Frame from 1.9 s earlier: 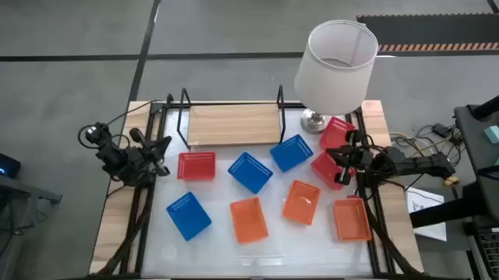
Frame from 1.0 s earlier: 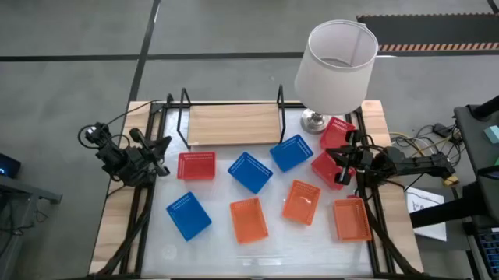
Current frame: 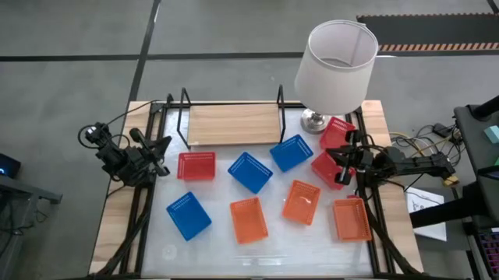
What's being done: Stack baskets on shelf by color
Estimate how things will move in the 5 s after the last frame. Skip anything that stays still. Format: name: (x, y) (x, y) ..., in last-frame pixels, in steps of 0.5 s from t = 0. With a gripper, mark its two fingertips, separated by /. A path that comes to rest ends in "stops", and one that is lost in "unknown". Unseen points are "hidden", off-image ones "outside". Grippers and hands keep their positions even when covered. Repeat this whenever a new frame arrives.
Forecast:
robot's left gripper: (173, 140)/(173, 141) (173, 140)/(173, 141) (167, 149)/(167, 150) (150, 141)/(150, 141) (164, 128)/(164, 129) (163, 125)/(163, 126) (161, 127)/(161, 127) (179, 152)/(179, 153) stops
robot's right gripper: (321, 152)/(321, 152) (321, 151)/(321, 151) (320, 131)/(320, 131) (299, 126)/(299, 126) (292, 128)/(292, 128) (275, 133)/(275, 133) (248, 154)/(248, 154) (255, 175)/(255, 174) (260, 187)/(255, 178) (264, 187)/(260, 181) (259, 183)/(259, 183)

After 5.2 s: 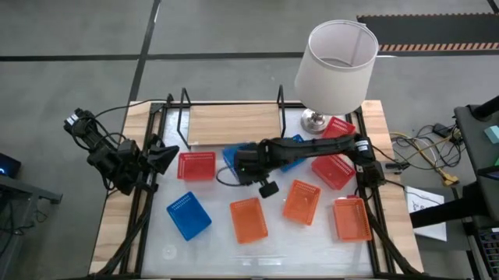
blue plastic basket: (242, 161) (230, 130) (228, 123) (227, 123) (224, 123) (218, 122) (212, 122) (208, 121) (204, 120) stops
robot's left gripper: (178, 148)/(178, 148) (174, 143)/(174, 144) (174, 143)/(174, 144) (174, 142)/(174, 143) (173, 140)/(172, 140) (172, 139)/(172, 139) (172, 139)/(172, 139) (172, 138)/(172, 139) (173, 137)/(173, 137) (181, 141)/(181, 141) (200, 156)/(200, 156)
robot's right gripper: (249, 173)/(249, 173) (227, 139)/(227, 139) (225, 137)/(226, 133) (240, 109)/(241, 107) (244, 119)/(244, 119) (232, 121)/(232, 121) (226, 119)/(226, 119) (221, 117)/(221, 117) (225, 116)/(225, 116) (237, 129)/(237, 129) (263, 158)/(263, 158)

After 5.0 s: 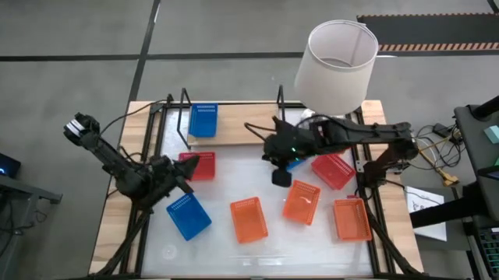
red plastic basket: (196, 166) (196, 166) (196, 166) (196, 166) (197, 166) (197, 167) (219, 175) (224, 156) (228, 137) (232, 121) (235, 121)
robot's left gripper: (200, 156)/(200, 156) (231, 161)/(231, 161) (236, 173)/(236, 173) (216, 161)/(216, 161) (213, 165)/(219, 165) (215, 169)/(217, 169) (228, 181)/(228, 181) (244, 152)/(244, 152) (237, 130)/(237, 130) (229, 134)/(229, 134) (233, 133)/(233, 133)
robot's right gripper: (263, 158)/(263, 158) (284, 160)/(284, 160) (306, 161)/(306, 161) (312, 159)/(312, 159) (313, 159)/(313, 159) (313, 160)/(313, 160) (313, 160)/(313, 160) (312, 157)/(312, 157) (308, 155)/(308, 155) (302, 157)/(302, 157) (302, 158)/(302, 158)

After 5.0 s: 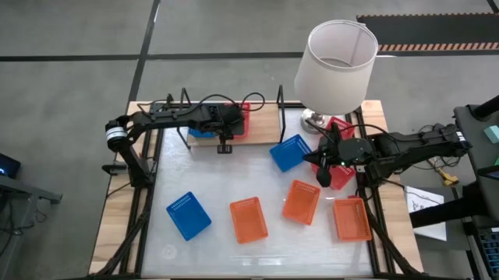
robot's left gripper: (233, 133)/(233, 133) (232, 133)/(233, 134) (234, 129)/(234, 132) (246, 126)/(247, 128) (245, 127)/(245, 127) (247, 131)/(247, 131) (251, 119)/(251, 119) (236, 103)/(236, 103) (230, 105)/(230, 105) (226, 106)/(226, 106) (233, 104)/(233, 104)

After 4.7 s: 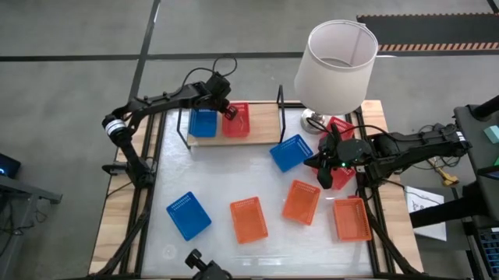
orange plastic basket: (249, 220) (249, 220) (249, 220) (249, 220) (249, 220) (249, 220) (249, 220) (246, 193) (246, 153) (257, 130) (265, 117)
robot's left gripper: (227, 103)/(227, 103) (237, 116)/(237, 116) (237, 150)/(237, 150) (219, 143)/(219, 143) (211, 139)/(211, 139) (209, 138)/(209, 138) (208, 138)/(208, 138) (203, 136)/(203, 136) (201, 135)/(201, 135) (216, 138)/(216, 138) (222, 129)/(222, 129)
robot's right gripper: (303, 163)/(303, 163) (303, 163)/(303, 163) (287, 163)/(287, 163) (266, 207)/(266, 207) (258, 237)/(257, 233) (258, 247)/(256, 238) (251, 245)/(250, 238) (246, 236)/(246, 236) (236, 162)/(236, 162) (257, 122)/(257, 122) (263, 125)/(263, 125)

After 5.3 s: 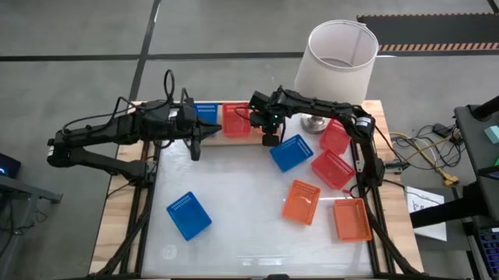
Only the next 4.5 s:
blue plastic basket: (292, 153) (292, 153) (292, 153) (292, 153) (292, 153) (292, 153) (270, 150) (238, 139) (221, 118) (211, 111)
robot's left gripper: (221, 127)/(221, 127) (221, 126)/(221, 126) (221, 127)/(221, 127) (217, 141)/(217, 141) (206, 141)/(206, 141) (201, 136)/(201, 136) (204, 132)/(204, 132) (183, 119)/(183, 119) (165, 99)/(165, 99) (160, 95)/(160, 95)
robot's right gripper: (263, 130)/(263, 130) (265, 133)/(265, 131) (264, 132)/(264, 128) (243, 155)/(244, 151) (269, 168)/(276, 164) (273, 169)/(278, 166) (262, 176)/(262, 176) (234, 154)/(234, 154) (217, 126)/(217, 126) (210, 125)/(210, 125)

